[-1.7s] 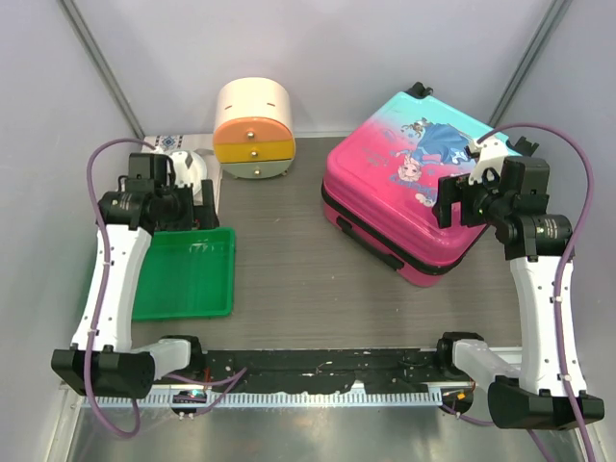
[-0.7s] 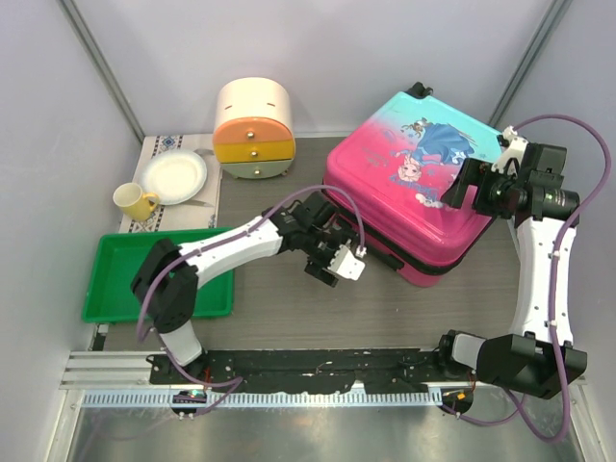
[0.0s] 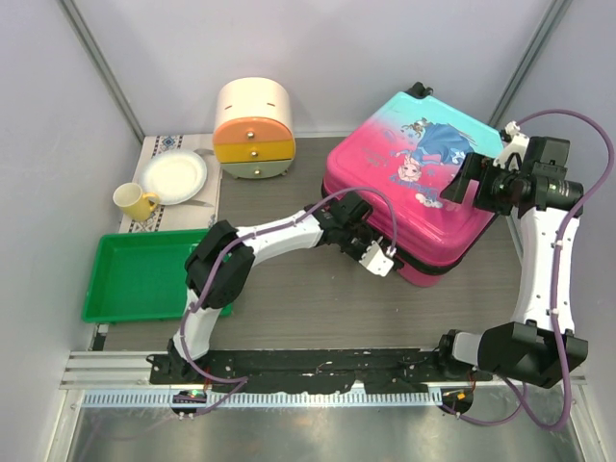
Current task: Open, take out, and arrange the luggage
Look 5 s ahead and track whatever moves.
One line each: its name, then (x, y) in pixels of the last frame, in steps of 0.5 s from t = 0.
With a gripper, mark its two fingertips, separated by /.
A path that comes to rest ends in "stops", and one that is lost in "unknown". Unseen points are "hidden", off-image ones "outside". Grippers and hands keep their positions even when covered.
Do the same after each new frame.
pink and teal suitcase: (416, 185) (394, 187) (376, 189) (372, 191) (372, 191) (372, 191) (372, 191) (372, 191) (372, 191) (373, 190) (379, 189)
robot's left gripper: (374, 251)/(371, 255) (331, 238)/(331, 239) (289, 232)/(285, 236) (276, 207)/(268, 243) (274, 203)/(288, 234) (272, 205)/(292, 227) (274, 201)/(294, 223) (275, 201)/(295, 223) (275, 202)/(295, 223) (274, 203)/(295, 223) (269, 209)/(291, 222)
robot's right gripper: (443, 195)/(474, 204) (456, 206)/(487, 212) (476, 221)/(502, 222) (465, 256)/(485, 251) (450, 264)/(469, 254) (450, 255)/(470, 249) (454, 250)/(468, 244) (440, 246)/(454, 239) (440, 245)/(445, 243) (451, 242)/(451, 242) (468, 225)/(469, 225)

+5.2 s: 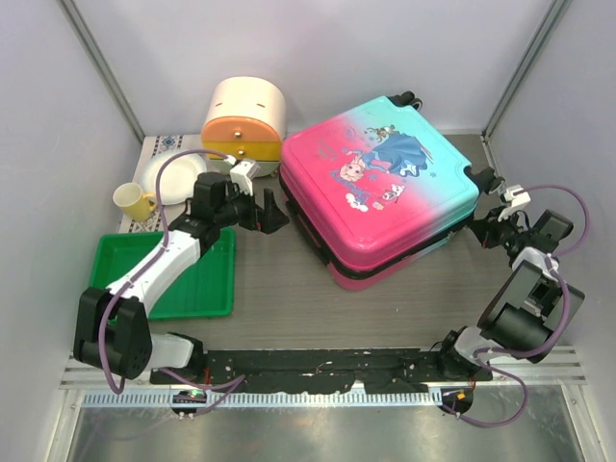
pink and teal suitcase: (381, 189) (381, 189) (381, 189) (383, 190) (377, 196) (375, 196) (377, 195) (371, 188) (368, 184) stops
robot's left gripper: (265, 212)/(289, 219) (278, 243)/(301, 232) (290, 246)/(309, 234) (300, 250)/(311, 243) (292, 244)/(295, 243) (286, 241)/(289, 240) (288, 237)/(291, 236) (286, 232)/(289, 231) (284, 230)/(287, 228) (285, 228)/(288, 227) (273, 228)/(289, 222)
robot's right gripper: (471, 223)/(471, 223) (471, 222)/(472, 222) (471, 223)/(472, 223) (472, 224)/(473, 224) (466, 241)/(466, 240) (464, 241)/(465, 241) (467, 229)/(467, 229) (457, 212)/(457, 210) (450, 200)/(450, 200) (437, 180)/(438, 179) (439, 184)/(446, 186)

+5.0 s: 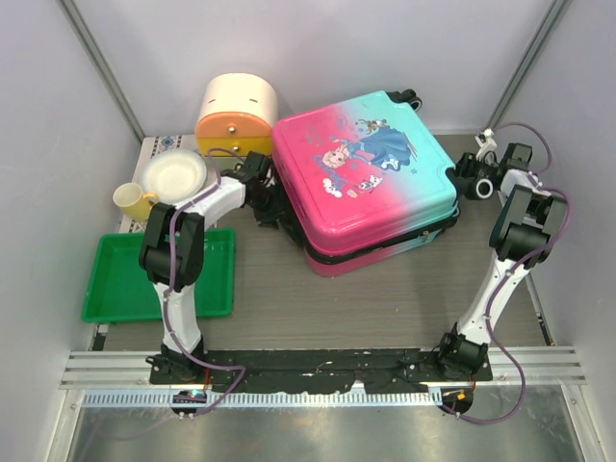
pink and teal suitcase: (367, 181) (367, 181) (376, 185) (400, 186) (395, 178) (390, 174) (387, 171) stops
robot's left gripper: (277, 226)/(289, 222) (250, 226)/(274, 216) (272, 207)/(293, 197) (310, 155)/(330, 150) (252, 157)/(280, 161) (308, 210)/(318, 239) (319, 209)/(325, 245) (336, 220)/(335, 258) (348, 219)/(344, 257) (401, 233)/(380, 269) (407, 233)/(379, 258)
robot's right gripper: (437, 181)/(442, 182) (448, 195)/(459, 200) (441, 216)/(446, 219) (455, 252)/(460, 252) (424, 254)/(430, 248) (408, 230)/(418, 223) (423, 238)/(440, 229) (416, 235)/(430, 225) (411, 228)/(414, 226) (409, 226)/(409, 226) (405, 229)/(405, 229)

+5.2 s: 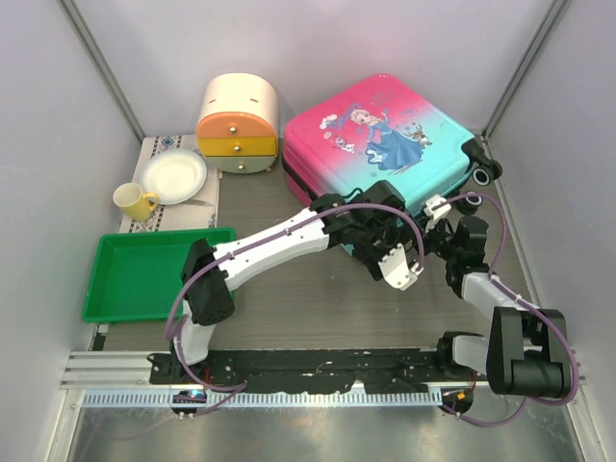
pink and teal suitcase: (385, 168) (385, 168) (385, 168) (381, 168) (377, 166) (373, 164) stops
robot's left gripper: (413, 227)/(385, 253) (407, 233)/(388, 249) (404, 232)/(390, 246) (393, 232)/(379, 246) (376, 233)/(363, 248) (362, 231)/(349, 245) (351, 228)/(337, 241) (350, 230)/(336, 242) (347, 230)/(329, 249) (328, 217)/(314, 256) (255, 177)/(283, 186)
robot's right gripper: (403, 230)/(403, 229) (403, 230)/(403, 229) (398, 238)/(402, 235) (410, 237)/(412, 236) (436, 225)/(439, 224) (467, 206)/(471, 204) (468, 190)/(471, 188) (456, 174)/(459, 173) (451, 175)/(465, 175) (448, 205)/(460, 209) (453, 223)/(454, 224)

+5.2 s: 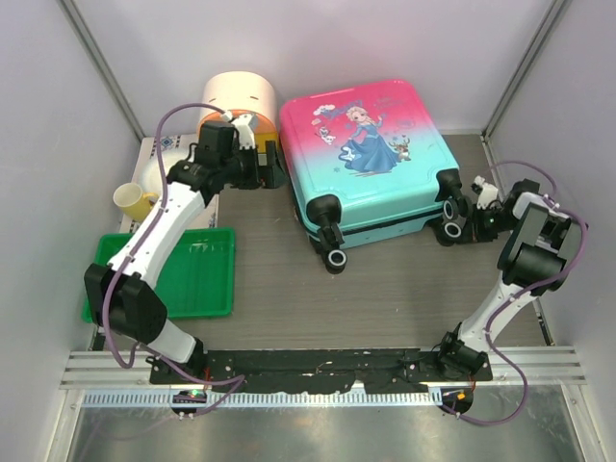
pink and teal suitcase: (370, 165) (370, 165) (370, 165) (371, 165) (383, 165) (385, 165) (370, 165) (365, 165) (365, 165) (365, 166) (365, 170)
robot's left gripper: (260, 180)/(288, 179) (275, 173)/(300, 169) (279, 173)/(305, 168) (286, 172)/(311, 167) (307, 156)/(330, 154) (311, 146)/(336, 154) (333, 193)/(354, 218) (365, 220)/(387, 245) (377, 228)/(395, 248) (380, 230)/(391, 241) (360, 241)/(370, 255)
robot's right gripper: (456, 242)/(456, 242) (456, 248)/(457, 249) (466, 213)/(471, 216) (441, 219)/(445, 223) (439, 240)/(442, 243) (425, 248)/(429, 253) (386, 256)/(392, 259) (431, 227)/(441, 227) (442, 210)/(465, 210) (436, 225)/(457, 221) (416, 248)/(429, 237)

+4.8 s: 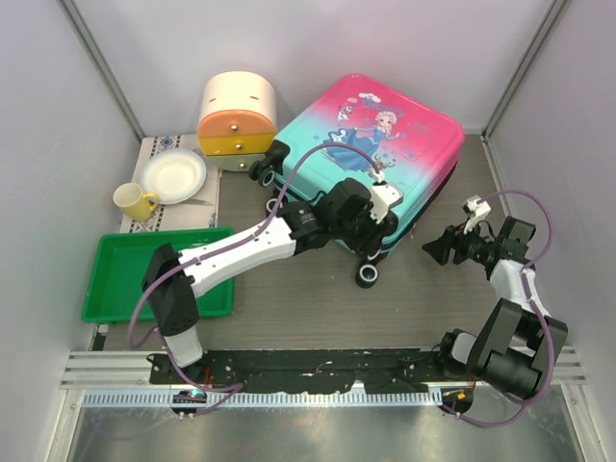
pink and teal suitcase: (365, 167) (366, 174) (366, 175) (364, 182) (359, 188) (361, 186) (364, 183) (366, 183) (365, 186) (360, 194) (358, 197)
robot's left gripper: (370, 235)/(380, 248) (355, 244)/(364, 259) (354, 245)/(363, 260) (330, 249)/(337, 265) (289, 252)/(295, 268) (274, 263)/(276, 270) (281, 253)/(293, 286) (325, 244)/(343, 270) (327, 250)/(340, 264) (289, 250)/(297, 267) (288, 250)/(293, 267)
robot's right gripper: (424, 246)/(439, 238) (402, 254)/(413, 242) (399, 243)/(402, 240) (413, 238)/(413, 238) (452, 229)/(453, 229) (453, 215)/(453, 215) (462, 203)/(462, 203) (462, 205)/(463, 204) (463, 209)/(463, 209) (454, 236)/(454, 236) (447, 213)/(447, 212)

